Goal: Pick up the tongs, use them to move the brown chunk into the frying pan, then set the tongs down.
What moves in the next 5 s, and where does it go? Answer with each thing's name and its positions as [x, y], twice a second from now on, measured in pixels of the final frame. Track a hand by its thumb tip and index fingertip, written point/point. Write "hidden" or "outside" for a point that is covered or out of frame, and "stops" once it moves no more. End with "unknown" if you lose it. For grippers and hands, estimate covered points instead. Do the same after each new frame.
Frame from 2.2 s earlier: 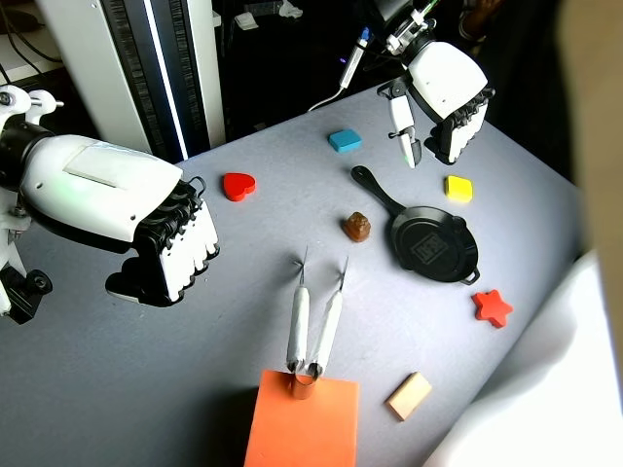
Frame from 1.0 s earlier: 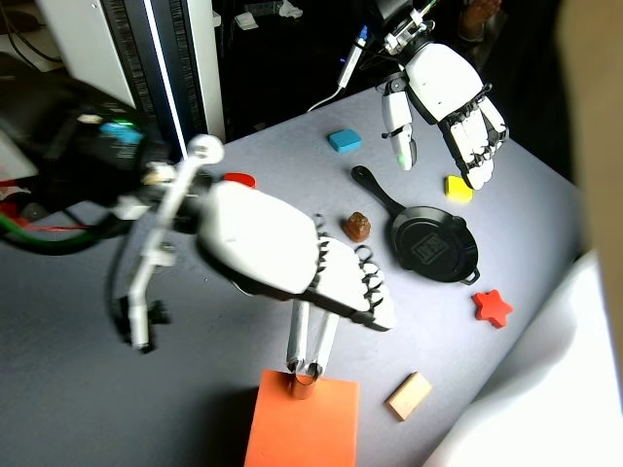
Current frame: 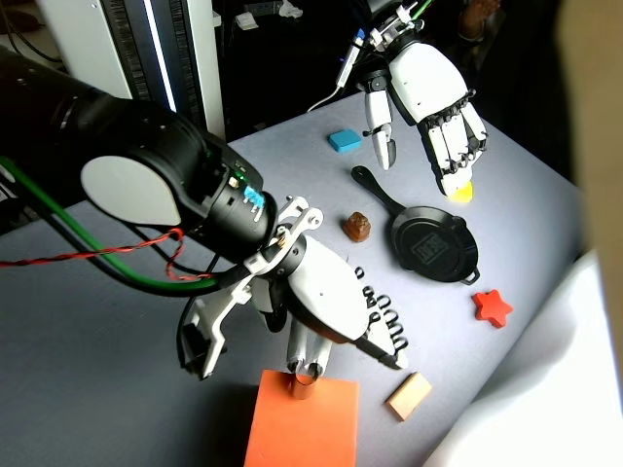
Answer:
white-handled metal tongs: [315, 324] [315, 324] [315, 324] [310, 323] [305, 314] [295, 283] [279, 243] [278, 202] [286, 192] [277, 203] [271, 230]
orange box: [303, 422] [303, 422] [303, 422] [299, 423] [290, 425] stops
left robot hand: [283, 323]/[387, 337] [283, 326]/[381, 341] [282, 329]/[374, 345] [285, 331]/[354, 341] [287, 325]/[338, 331] [278, 298]/[328, 306] [263, 261]/[313, 270] [261, 220]/[313, 224] [267, 206]/[316, 209] [258, 203]/[303, 218] [255, 218]/[293, 247]
right robot hand: [386, 168]/[447, 194] [382, 168]/[443, 194] [378, 167]/[439, 195] [377, 167]/[437, 196] [378, 168]/[437, 196] [378, 168]/[438, 197] [380, 168]/[439, 197] [375, 167]/[435, 196] [388, 165]/[451, 191] [391, 164]/[454, 190] [397, 164]/[460, 189]

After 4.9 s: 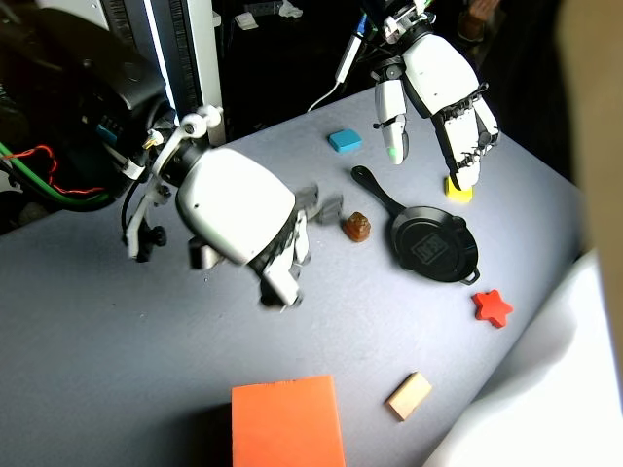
white-handled metal tongs: [268, 231] [286, 226] [303, 222] [319, 218] [319, 226] [316, 229] [316, 229] [315, 229] [315, 232] [315, 236] [315, 238]
left robot hand: [251, 219]/[290, 247] [268, 216]/[304, 246] [285, 213]/[318, 246] [301, 211]/[332, 244] [302, 218]/[332, 250] [299, 222]/[330, 254] [298, 221]/[329, 253] [298, 221]/[329, 253] [298, 224]/[328, 256] [297, 229]/[327, 260] [297, 230]/[326, 260]

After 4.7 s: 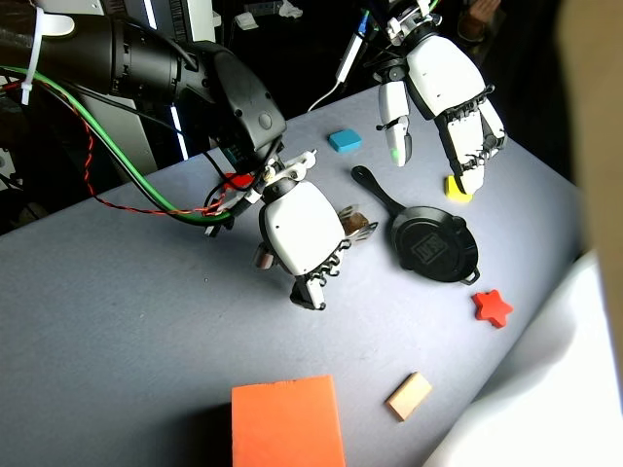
white-handled metal tongs: [314, 238] [315, 237] [317, 235] [317, 233] [318, 227] [350, 221] [373, 229] [390, 235] [392, 237] [391, 236] [383, 227]
brown chunk: [355, 226] [355, 226] [363, 229] [369, 233] [369, 233] [398, 222] [415, 227] [427, 232] [431, 235] [429, 239] [422, 245]
left robot hand: [297, 231]/[326, 262] [298, 230]/[325, 259] [299, 224]/[324, 256] [300, 219]/[320, 253] [302, 214]/[319, 246] [333, 208]/[353, 241] [358, 217]/[377, 249] [375, 223]/[396, 256] [376, 223]/[399, 262] [374, 221]/[399, 264] [363, 213]/[388, 258]
right robot hand: [400, 165]/[467, 193] [399, 165]/[463, 194] [399, 165]/[462, 194] [399, 165]/[462, 194] [400, 165]/[467, 194] [403, 165]/[474, 193] [418, 160]/[496, 187] [429, 157]/[512, 184] stops

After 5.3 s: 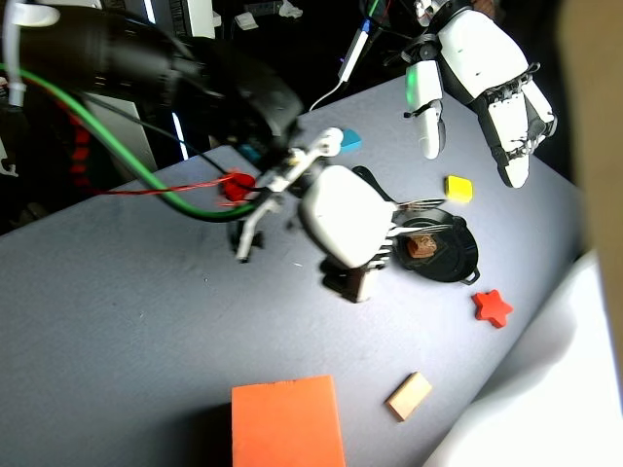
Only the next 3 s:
white-handled metal tongs: [375, 220] [283, 247] [280, 248] [276, 255] [278, 262] [282, 270] [275, 253]
left robot hand: [350, 205]/[376, 252] [264, 231]/[292, 279] [261, 234]/[298, 274] [255, 241]/[312, 288] [248, 245]/[324, 289] [240, 248]/[328, 278] [199, 225]/[266, 264]
right robot hand: [431, 159]/[514, 187] [422, 163]/[499, 195] [398, 169]/[467, 204] [385, 171]/[448, 207] [383, 171]/[444, 206] [384, 169]/[443, 203] [378, 167]/[436, 203]

